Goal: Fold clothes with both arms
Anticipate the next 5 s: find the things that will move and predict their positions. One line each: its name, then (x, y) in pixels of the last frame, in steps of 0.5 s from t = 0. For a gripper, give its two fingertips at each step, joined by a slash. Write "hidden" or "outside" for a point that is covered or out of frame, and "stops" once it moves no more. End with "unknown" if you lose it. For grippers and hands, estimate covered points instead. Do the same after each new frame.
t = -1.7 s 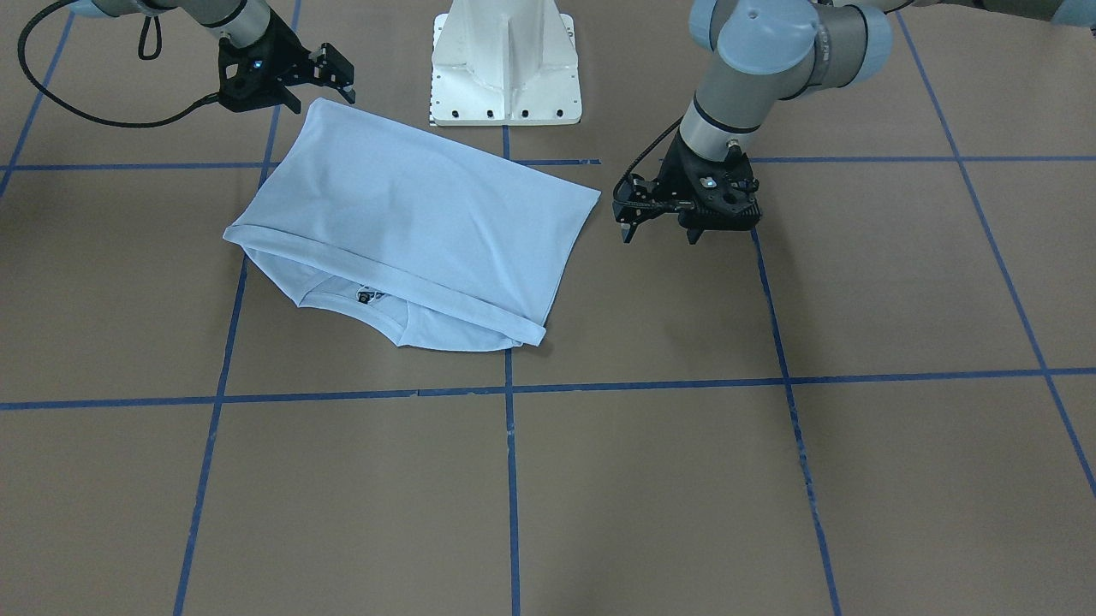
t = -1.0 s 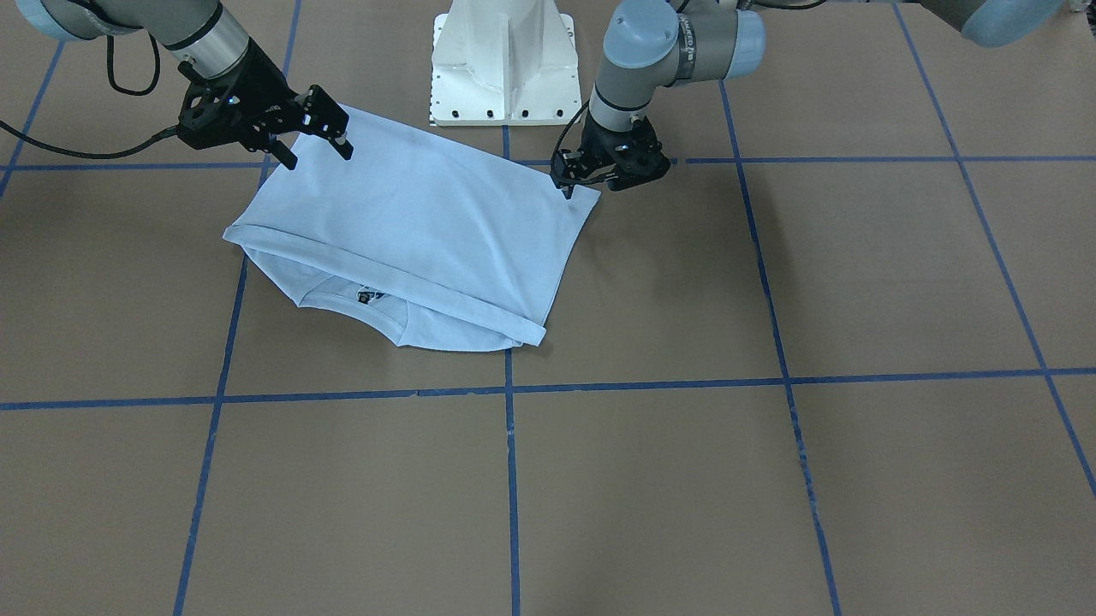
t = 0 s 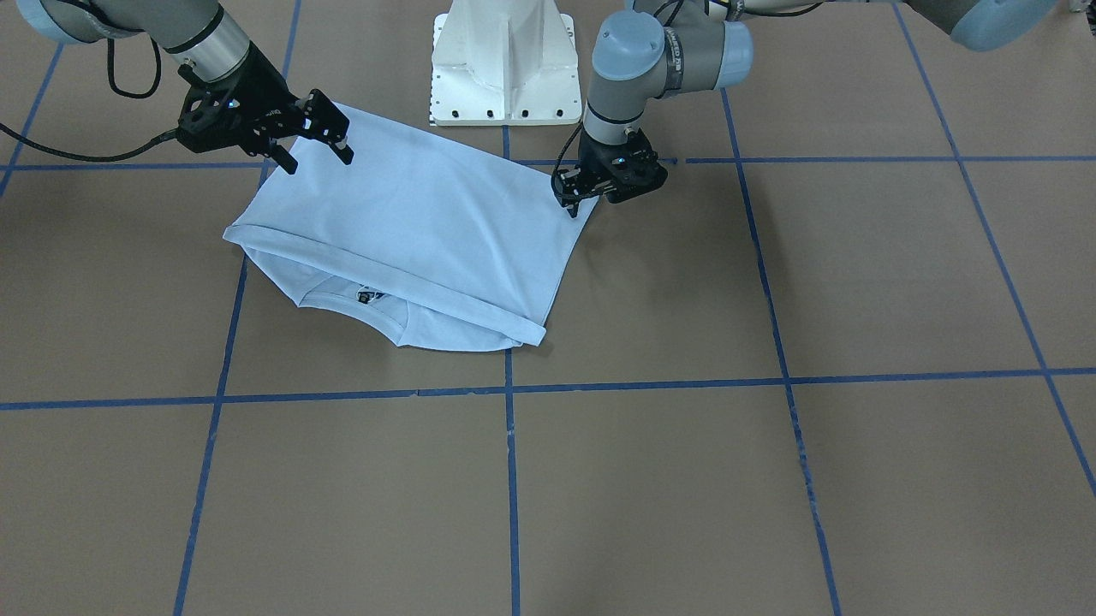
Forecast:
light blue t-shirt: (416, 231) (416, 231) (416, 231) (416, 231) (428, 239) (441, 248) (459, 269) (483, 307) (508, 346) (518, 361) (518, 361)
robot's left gripper: (610, 201)/(572, 214) (608, 198)/(571, 212) (600, 198)/(572, 209) (590, 201)/(581, 205) (590, 199)/(590, 200) (615, 228)/(614, 228) (629, 301)/(629, 301) (663, 410)/(663, 411) (649, 486)/(648, 486) (671, 496)/(640, 499) (712, 460)/(647, 462)
robot's right gripper: (350, 163)/(298, 172) (350, 163)/(298, 172) (350, 163)/(298, 172) (349, 163)/(298, 172) (349, 164)/(297, 173) (346, 169)/(295, 177) (341, 179)/(290, 186) (340, 182)/(289, 188) (341, 186)/(290, 192) (354, 198)/(301, 204) (396, 217)/(335, 225)

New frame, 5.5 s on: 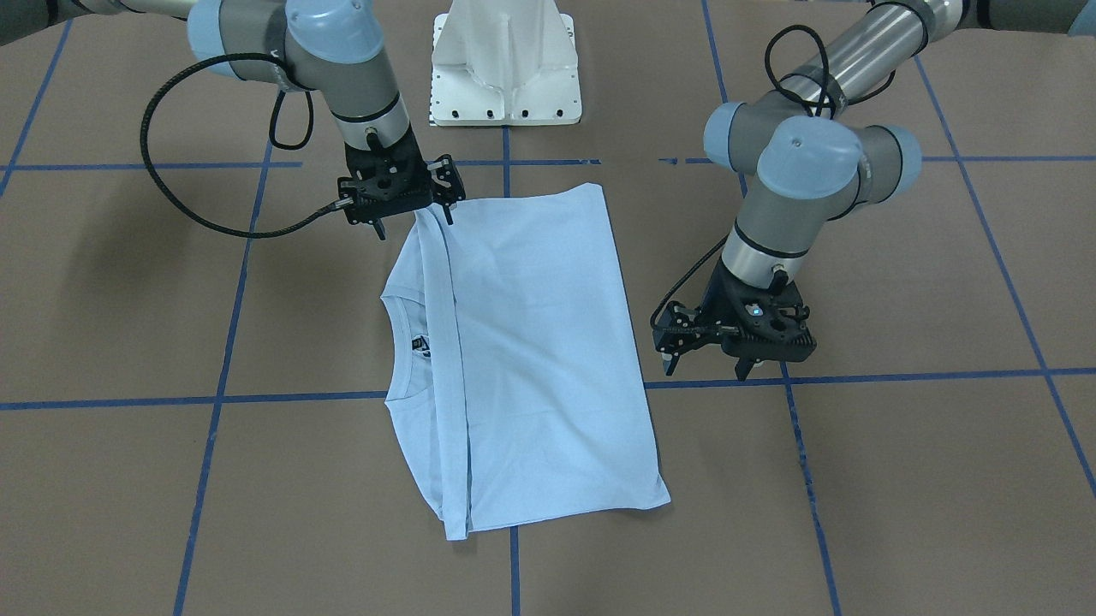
robot's left gripper: (735, 380)/(669, 375) (742, 345)/(676, 339) (742, 343)/(677, 337) (738, 341)/(675, 336) (736, 339)/(672, 335) (721, 333)/(659, 329) stops
robot's right gripper: (447, 223)/(386, 237) (451, 230)/(396, 246) (445, 234)/(391, 249) (444, 232)/(391, 247) (436, 239)/(383, 254) (397, 256)/(341, 270) (360, 257)/(301, 273) (424, 303)/(365, 319) (448, 343)/(387, 358) (442, 347)/(382, 362) (435, 352)/(375, 365)

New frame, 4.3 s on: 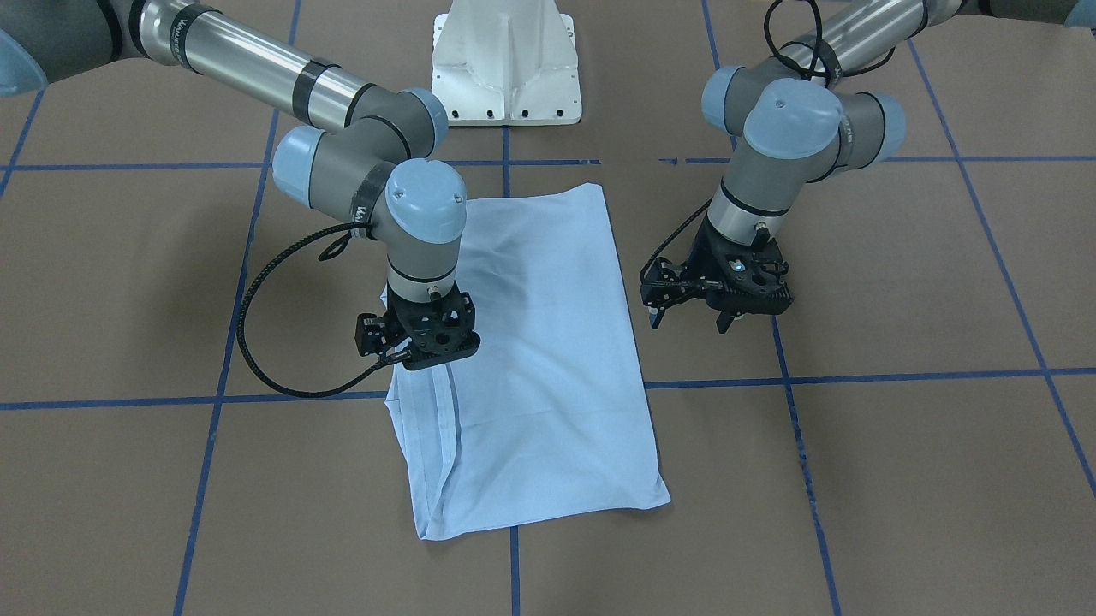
robot's left gripper: (717, 330)/(655, 325) (715, 330)/(653, 325) (713, 330)/(651, 325) (710, 329)/(648, 323) (681, 276)/(625, 276) (622, 190)/(577, 203) (612, 198)/(571, 218) (615, 195)/(576, 215) (610, 191)/(575, 208) (603, 194)/(580, 206) (593, 195)/(585, 199)
robot's right gripper: (444, 347)/(384, 361) (437, 350)/(377, 364) (413, 362)/(352, 377) (387, 377)/(321, 394) (395, 319)/(328, 339) (414, 254)/(349, 273) (429, 243)/(367, 261) stops

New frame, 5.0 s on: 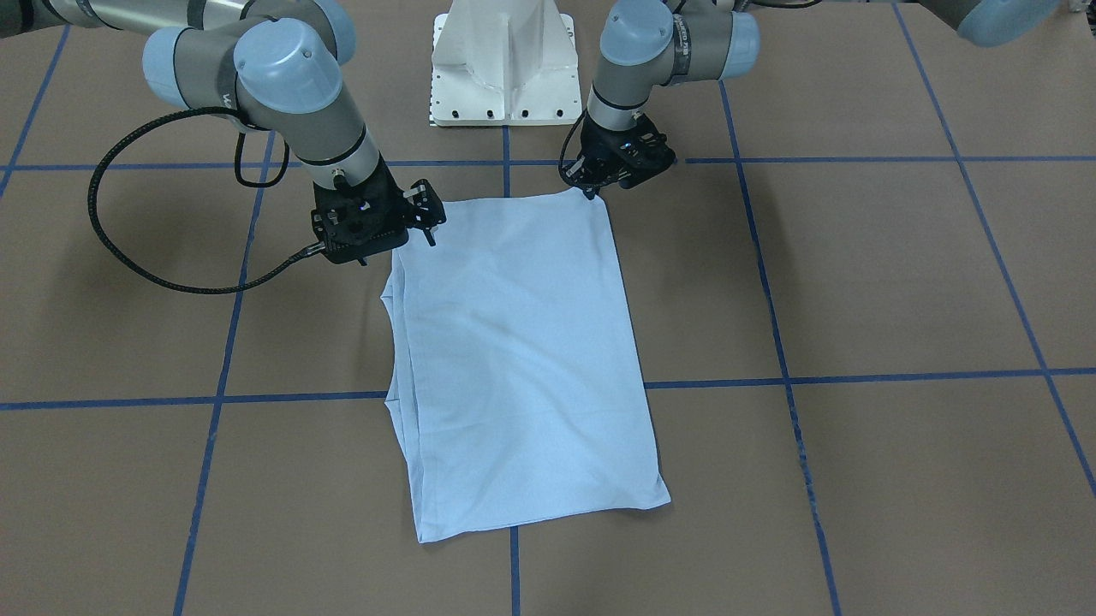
light blue t-shirt: (519, 364) (519, 363) (519, 361) (519, 361) (520, 360) (521, 359) (521, 359) (521, 358) (521, 357) (521, 353) (519, 291)
robot's left gripper: (592, 195)/(586, 198) (587, 188)/(586, 189) (585, 185)/(584, 185) (581, 182)/(580, 183) (579, 181)/(578, 181) (579, 180)/(578, 181) (579, 180)/(579, 181) (581, 181)/(580, 181) (580, 181)/(579, 181) (578, 176)/(578, 176) (574, 132)/(573, 132)
robot's right gripper: (430, 243)/(368, 261) (443, 234)/(382, 245) (472, 215)/(418, 207) (453, 217)/(406, 199) (453, 212)/(407, 194) (453, 213)/(407, 195) (449, 219)/(408, 202) (448, 219)/(412, 205) (436, 216)/(432, 214) (444, 208)/(442, 207) (460, 142)/(457, 142)

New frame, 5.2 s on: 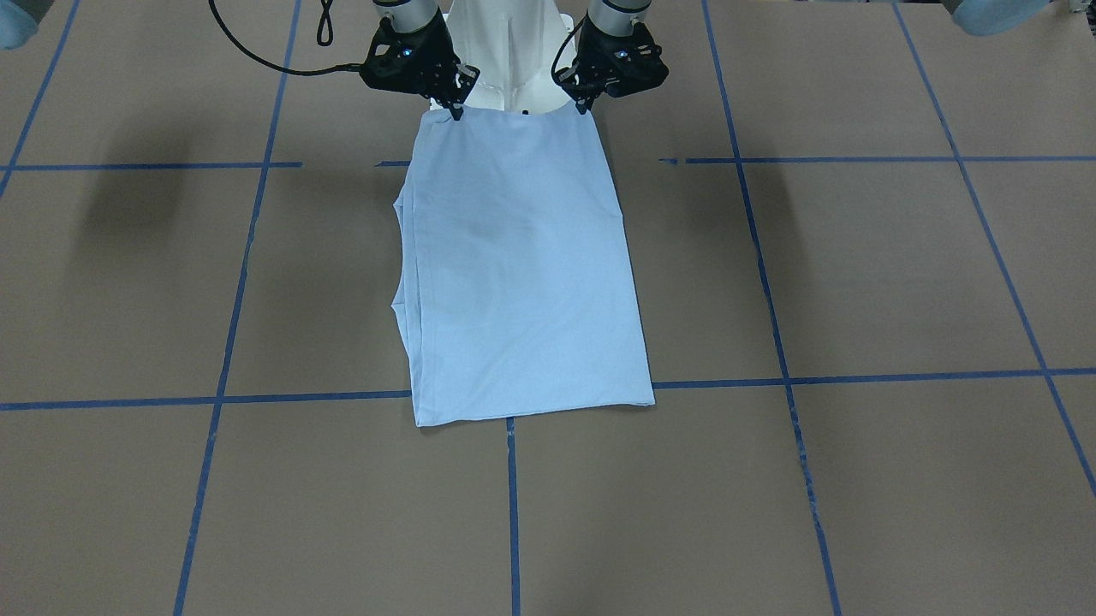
light blue t-shirt: (519, 269) (518, 263) (518, 272) (518, 293) (520, 310) (522, 319) (521, 331) (519, 346) stops
robot's left gripper: (582, 112)/(581, 112) (585, 103)/(585, 103) (584, 134)/(583, 135) (590, 193)/(589, 193) (602, 220)/(601, 220) (604, 266)/(603, 267) (646, 374)/(636, 379) (688, 386)/(636, 408) (750, 382)/(691, 396) (993, 400)/(920, 401) outside
robot's right gripper: (458, 119)/(456, 119) (453, 116)/(450, 115) (457, 168)/(454, 167) (458, 225)/(455, 225) (459, 259)/(457, 258) (471, 303)/(468, 302) (453, 408)/(432, 397) (433, 443)/(378, 417) (424, 417)/(357, 406) (219, 412)/(138, 423) outside

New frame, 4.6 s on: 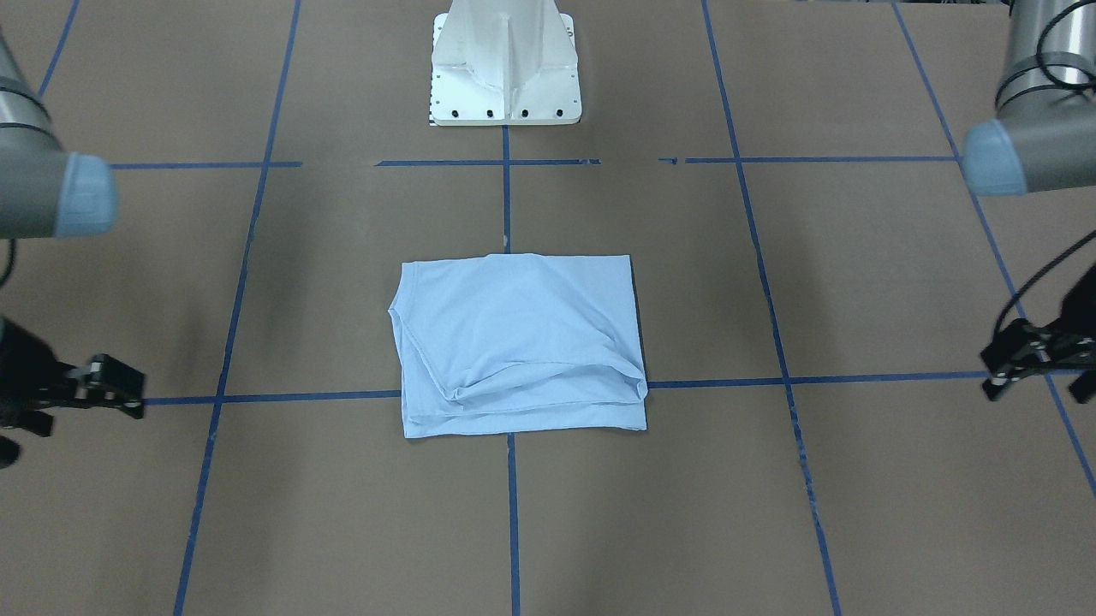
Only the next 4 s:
robot's left gripper: (1069, 399)/(988, 395) outside outside outside outside outside outside stops
robot's right gripper: (141, 410)/(57, 426) outside outside outside outside outside stops

